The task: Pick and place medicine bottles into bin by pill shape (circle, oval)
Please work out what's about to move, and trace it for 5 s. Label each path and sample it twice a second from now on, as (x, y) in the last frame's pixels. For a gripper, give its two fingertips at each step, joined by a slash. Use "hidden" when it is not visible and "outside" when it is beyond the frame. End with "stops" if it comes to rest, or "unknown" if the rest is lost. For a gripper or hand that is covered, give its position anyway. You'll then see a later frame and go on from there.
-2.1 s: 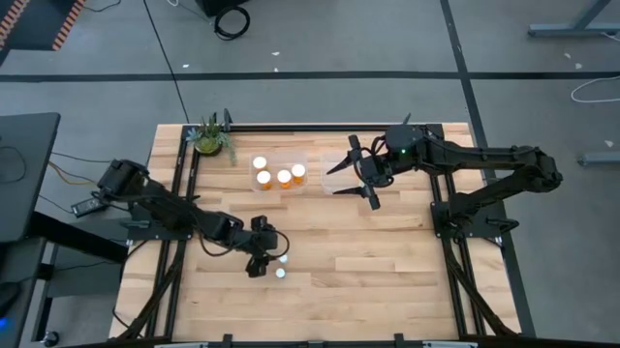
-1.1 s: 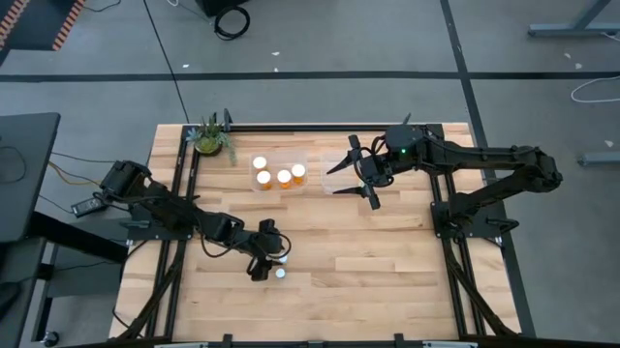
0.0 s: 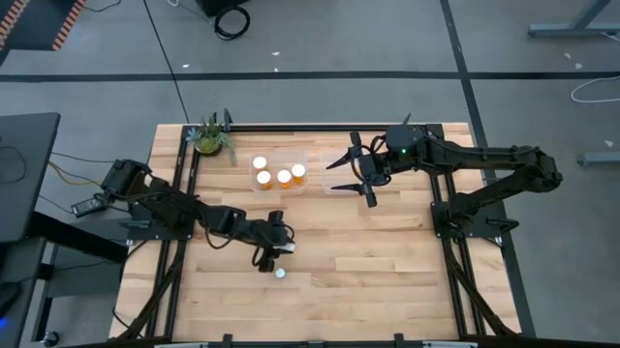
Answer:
white medicine bottle: (287, 247) (302, 210) (324, 182) (339, 166) (340, 165) (337, 169) (336, 173) (335, 179) stops
small yellow-labelled bottle: hidden hidden (362, 181) (362, 181) (362, 181) (362, 181) (362, 181) (361, 182) (357, 185) (352, 188) (349, 189)
robot's left gripper: (294, 244)/(293, 252) (309, 205)/(310, 214) (326, 173)/(328, 181) (345, 162)/(347, 170) (342, 160)/(345, 167) (338, 167)/(340, 174) (337, 171)/(339, 178) stops
robot's right gripper: (331, 189)/(326, 170) (329, 163)/(330, 144) (357, 142)/(361, 121) (361, 144)/(364, 124) (360, 149)/(362, 129) (356, 156)/(357, 136) (352, 158)/(352, 138) stops

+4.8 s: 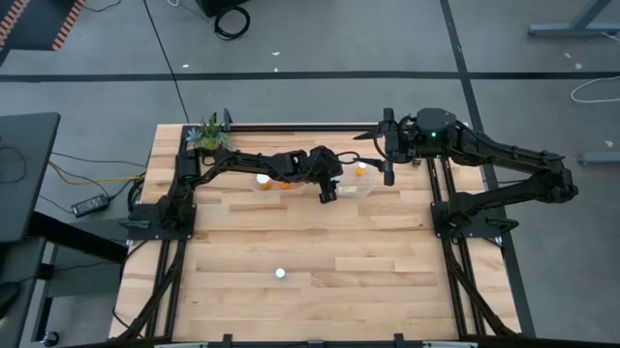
robot's left gripper: (336, 171)/(338, 181) (336, 170)/(339, 181) (322, 189)/(323, 199) (302, 247)/(302, 257) (290, 260)/(291, 278) (285, 262)/(287, 279) (281, 266)/(283, 282) (282, 268)/(283, 279) (292, 263)/(292, 271) (320, 227)/(321, 234) (337, 186)/(340, 192)

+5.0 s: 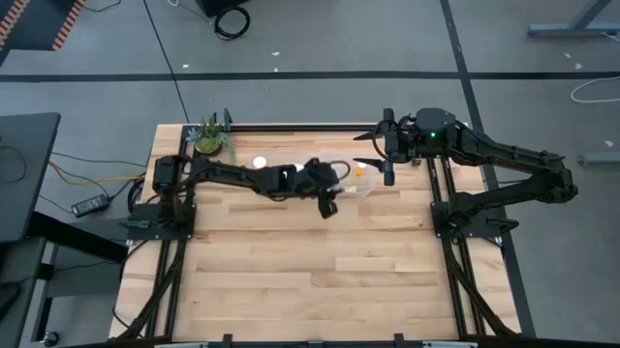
white bottle with pale blue cap: hidden hidden hidden (343, 162) (348, 165) (353, 168) (357, 171) stops
robot's left gripper: (337, 186)/(340, 192) (342, 158)/(345, 164) (343, 158)/(346, 163) (347, 158)/(349, 164) (353, 160)/(355, 167) (362, 168)/(362, 175) (364, 167)/(365, 174) (365, 168)/(365, 176) (365, 168)/(365, 176) (365, 168)/(365, 176) (363, 161)/(363, 178)
robot's right gripper: (353, 160)/(353, 141) (353, 160)/(353, 141) (354, 161)/(353, 142) (354, 171)/(356, 155) (362, 183)/(365, 168) (358, 182)/(361, 168) (356, 184)/(359, 170) (356, 180)/(358, 170) stops

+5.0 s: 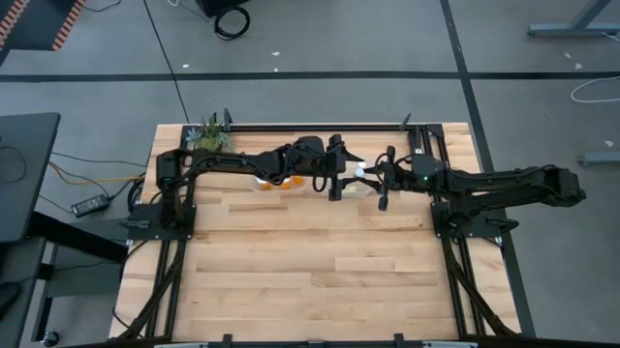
robot's left gripper: (363, 161)/(363, 178) (352, 164)/(352, 180) (347, 167)/(348, 181) (355, 173)/(355, 188) (356, 174)/(356, 185) (356, 174)/(356, 181) (356, 173)/(356, 179) stops

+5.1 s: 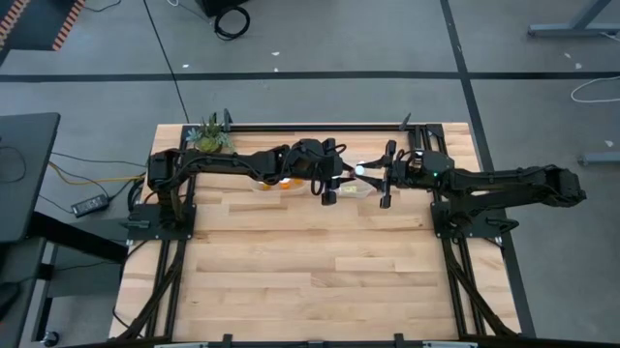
white bottle with pale blue cap: (357, 171) (357, 171) (353, 173) (339, 163) (329, 156) (326, 156) (325, 155) (325, 156) (328, 160) stops
robot's left gripper: (354, 170)/(354, 178) (353, 168)/(354, 180) (332, 177)/(333, 194) (301, 206)/(301, 217) (291, 216)/(291, 226) (279, 210)/(280, 221) (271, 204)/(273, 215) stops
robot's right gripper: (355, 175)/(356, 166) (355, 175)/(356, 166) (353, 177)/(354, 168) (341, 165)/(343, 156) (317, 152)/(319, 144) (318, 157)/(321, 151) (321, 159)/(323, 152) (322, 160)/(324, 153) (326, 165)/(328, 158) (328, 168)/(331, 162) (321, 168)/(324, 162)

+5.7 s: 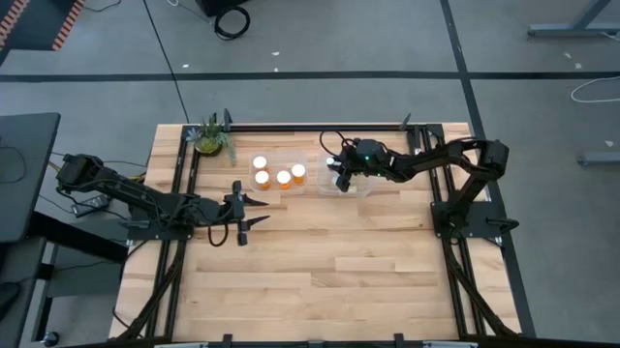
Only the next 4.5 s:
white bottle with pale blue cap: (330, 162) (332, 164) (333, 165) (336, 166) (336, 168) (336, 169) (338, 171) (340, 172) (340, 173) hidden
robot's right gripper: (328, 166)/(330, 160) (330, 168)/(333, 161) (332, 169)/(334, 162) (334, 171)/(337, 165) (333, 173)/(336, 167) (334, 173)/(337, 167) (335, 175)/(338, 168) (341, 175)/(346, 165) (351, 185)/(354, 175) (348, 188)/(349, 177)

